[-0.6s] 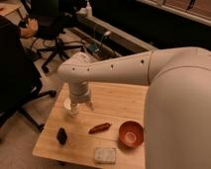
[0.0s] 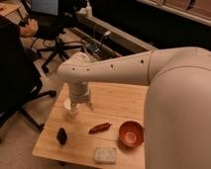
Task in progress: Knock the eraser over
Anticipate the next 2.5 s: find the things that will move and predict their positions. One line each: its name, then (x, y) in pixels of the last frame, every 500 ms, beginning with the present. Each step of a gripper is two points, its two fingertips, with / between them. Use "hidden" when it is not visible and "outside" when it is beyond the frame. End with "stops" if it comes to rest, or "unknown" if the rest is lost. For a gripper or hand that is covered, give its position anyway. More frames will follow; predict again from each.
robot's right gripper: (74, 111)/(95, 108) (74, 111)/(95, 108) (66, 113)/(88, 109) (45, 133)/(70, 127) (20, 165)/(48, 151) (14, 164)/(41, 150)

